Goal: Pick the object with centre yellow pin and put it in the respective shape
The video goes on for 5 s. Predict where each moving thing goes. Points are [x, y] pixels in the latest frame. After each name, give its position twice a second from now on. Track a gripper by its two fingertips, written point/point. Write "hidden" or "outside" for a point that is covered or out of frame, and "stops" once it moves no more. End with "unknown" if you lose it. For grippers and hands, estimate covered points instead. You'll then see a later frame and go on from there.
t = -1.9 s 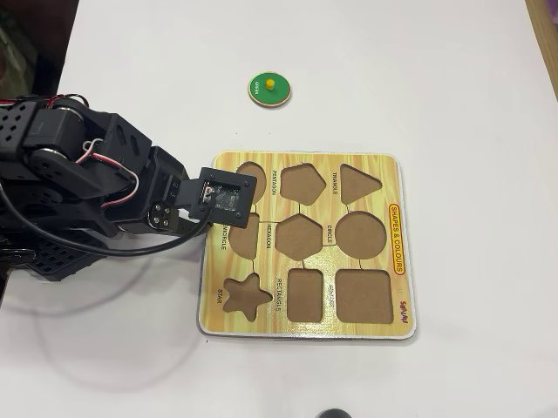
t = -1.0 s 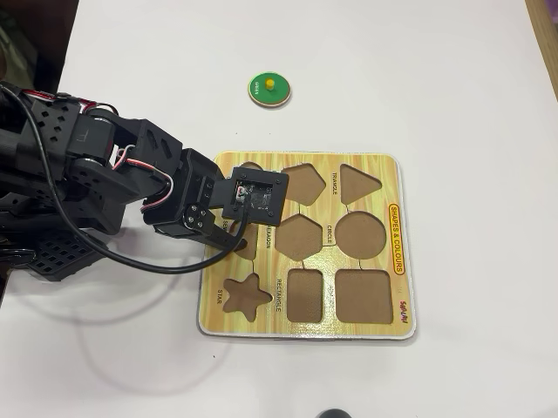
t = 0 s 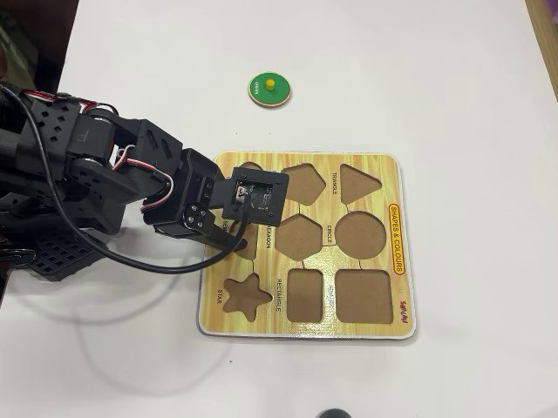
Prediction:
black robot gripper: [247, 246]/[243, 221] [247, 246]/[243, 221] [244, 246]/[241, 221] [248, 217]/[247, 192] [250, 145]/[242, 124] [247, 105]/[234, 88] [244, 98]/[230, 84] [241, 101]/[227, 88] [250, 108]/[241, 94] [276, 107]/[256, 88] [287, 107]/[262, 83]

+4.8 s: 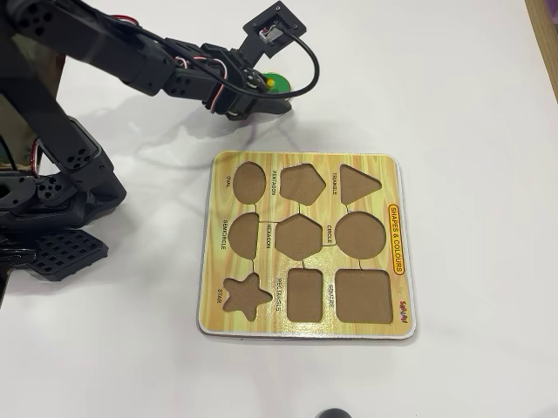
green disc with yellow pin: [269, 89] [266, 87] [264, 84] [262, 84] [265, 82] [268, 79] [271, 76] stops
black robot gripper: [291, 107]/[266, 84] [282, 106]/[256, 83] [272, 105]/[247, 82] [269, 104]/[243, 82] [271, 102]/[246, 80] [275, 99]/[250, 76] [278, 95]/[253, 73] [281, 89]/[255, 67] [283, 82]/[258, 59] [282, 90]/[256, 70] [282, 88]/[260, 69]

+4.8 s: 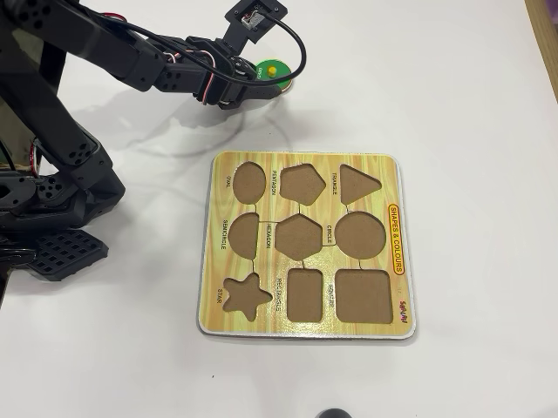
black robot gripper: [282, 90]/[256, 70] [284, 84]/[265, 67] [286, 79]/[273, 64] [286, 80]/[274, 66] [282, 71]/[269, 59] [273, 67]/[266, 59] [271, 61]/[265, 53] [271, 37]/[268, 29] [294, 85]/[259, 51] [290, 85]/[260, 60] [290, 86]/[259, 63]

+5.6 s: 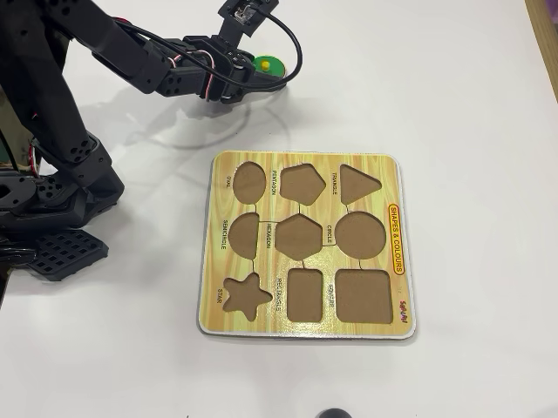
green disc with yellow pin: [266, 71] [262, 63] [273, 53] stops
black robot gripper: [286, 83]/[255, 61] [263, 68]/[252, 57] [255, 63]/[249, 56] [261, 59]/[251, 50] [287, 45]/[261, 28] [297, 49]/[270, 32] [273, 40]/[269, 33] [281, 43]/[269, 33] [284, 46]/[269, 36] [281, 50]/[268, 41] [278, 50]/[268, 42]

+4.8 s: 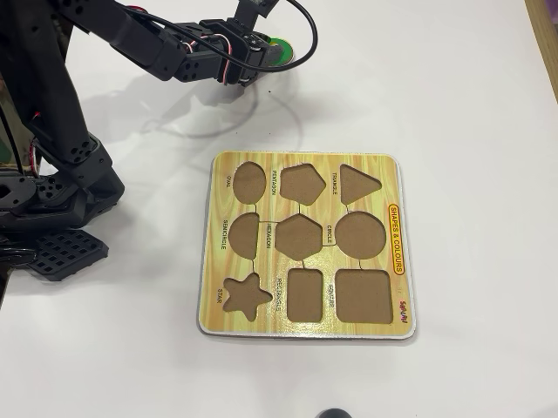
green disc with yellow pin: [273, 53] [273, 53] [273, 53] [273, 53] [273, 53] [272, 53] [273, 54] [287, 81] [307, 125] [316, 178] [309, 214]
black robot gripper: [282, 50]/[269, 42] [273, 49]/[268, 42] [276, 48]/[268, 42] [287, 56]/[268, 43] [288, 57]/[270, 43] [282, 52]/[270, 42] [281, 52]/[273, 42] [295, 81]/[288, 69] [314, 128]/[310, 113] [321, 182]/[320, 165] [315, 219]/[316, 201]

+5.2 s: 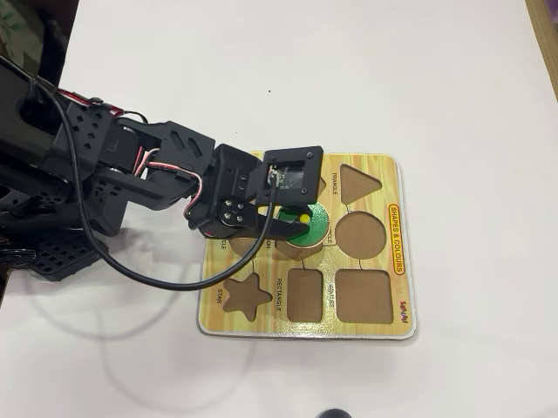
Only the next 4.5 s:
green disc with yellow pin: [303, 224] [322, 218] [318, 213] [334, 207] [334, 209] [333, 217] [344, 222] [359, 226] [363, 231] [372, 240]
black robot gripper: [310, 229]/[310, 212] [322, 223]/[324, 207] [326, 220]/[328, 204] [343, 213]/[343, 197] [343, 214]/[345, 197] [341, 221]/[343, 205] [352, 225]/[354, 209] [366, 229]/[368, 213] [369, 234]/[371, 219] [377, 244]/[378, 228]

